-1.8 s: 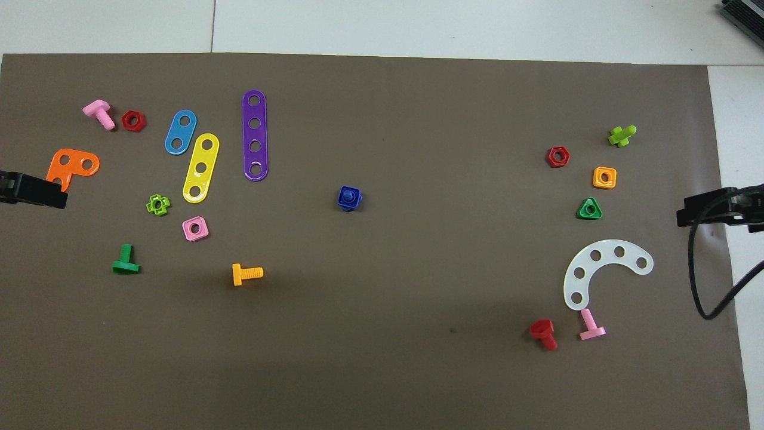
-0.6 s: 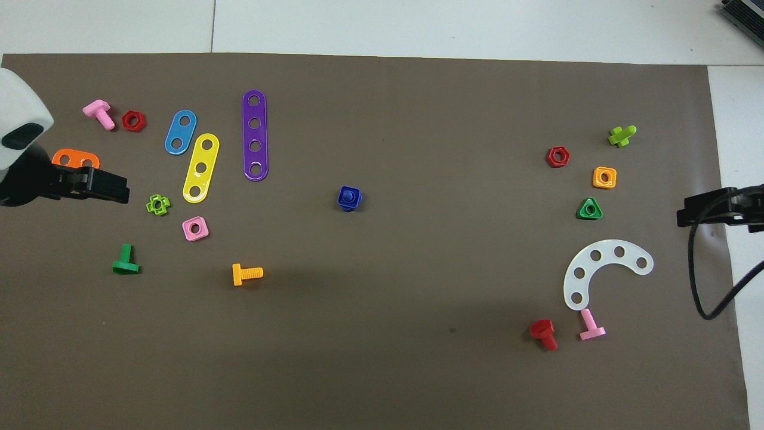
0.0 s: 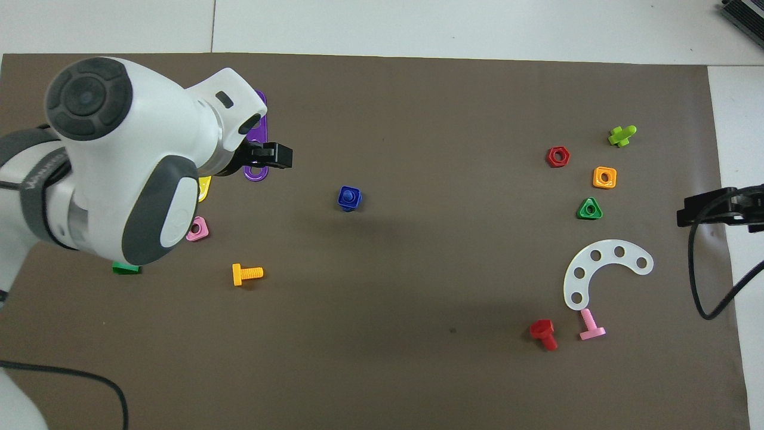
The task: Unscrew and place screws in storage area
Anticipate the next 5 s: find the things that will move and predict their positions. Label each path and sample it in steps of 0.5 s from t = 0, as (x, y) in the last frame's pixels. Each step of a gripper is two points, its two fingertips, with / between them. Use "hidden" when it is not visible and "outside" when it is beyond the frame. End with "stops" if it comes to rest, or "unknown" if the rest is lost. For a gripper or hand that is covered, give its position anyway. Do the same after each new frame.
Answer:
blue square nut: (349, 197) (349, 197) (349, 197) hidden hidden hidden hidden hidden (307, 176) (245, 181) (239, 197)
robot's left gripper: (276, 158)/(223, 156) (342, 172)/(298, 165) (367, 192)/(329, 183) (369, 205)/(334, 194) (366, 202)/(335, 193) (362, 199)/(338, 192) (359, 199)/(339, 193) (359, 191)/(338, 184) (313, 170)/(291, 166) (247, 184)/(227, 177) (246, 203)/(227, 196)
robot's right gripper: (753, 222)/(685, 217) (753, 222)/(685, 217) (753, 222)/(685, 217) (753, 222)/(685, 217) (753, 222)/(685, 217) (753, 222)/(685, 217) (753, 223)/(685, 217) (753, 223)/(685, 217) (753, 223)/(685, 217) (753, 223)/(685, 217) (736, 216)/(669, 214)

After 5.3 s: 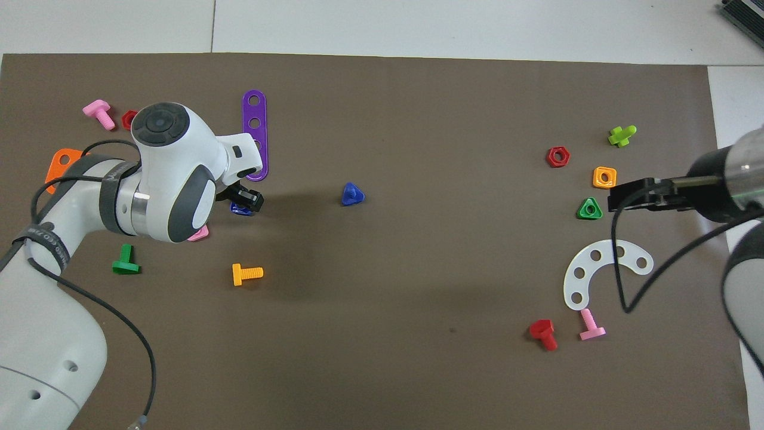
blue triangle-head screw: (351, 195) (351, 195) (351, 195) hidden hidden hidden hidden hidden hidden (531, 183) (544, 194)
robot's left gripper: (249, 201)/(214, 187) (178, 180)/(133, 169) (103, 190)/(51, 182) (55, 180)/outside (51, 182)/outside (67, 182)/(2, 184) (89, 194)/(26, 194) (94, 197)/(31, 197) (96, 195)/(34, 196) (72, 188)/(6, 190) (70, 193)/(2, 194)
robot's right gripper: (628, 192)/(566, 192) (439, 182)/(390, 174) (383, 182)/(340, 175) (367, 180)/(340, 176) (366, 189)/(342, 186) (359, 193)/(342, 191) (359, 191)/(343, 190) (356, 190)/(347, 189) (405, 147)/(395, 145) (529, 164)/(519, 163) (556, 191)/(547, 191)

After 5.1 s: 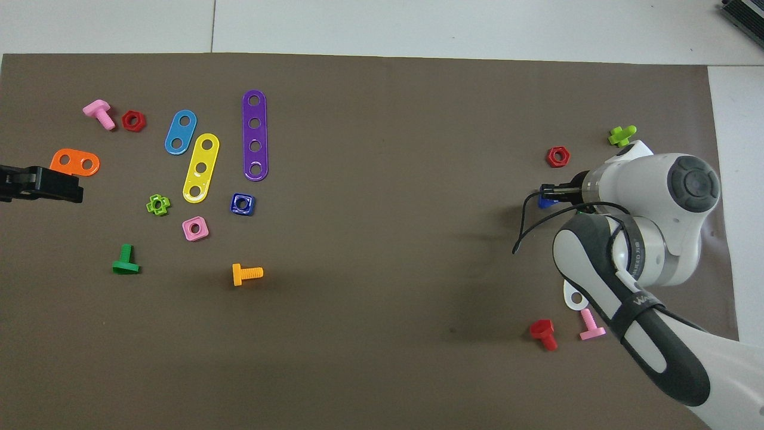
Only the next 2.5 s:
robot's right gripper: (557, 192)/(549, 191) (564, 196)/(547, 195) (618, 167)/(571, 166) (706, 185)/(644, 181) (718, 197)/(656, 192) (719, 198)/(657, 193)

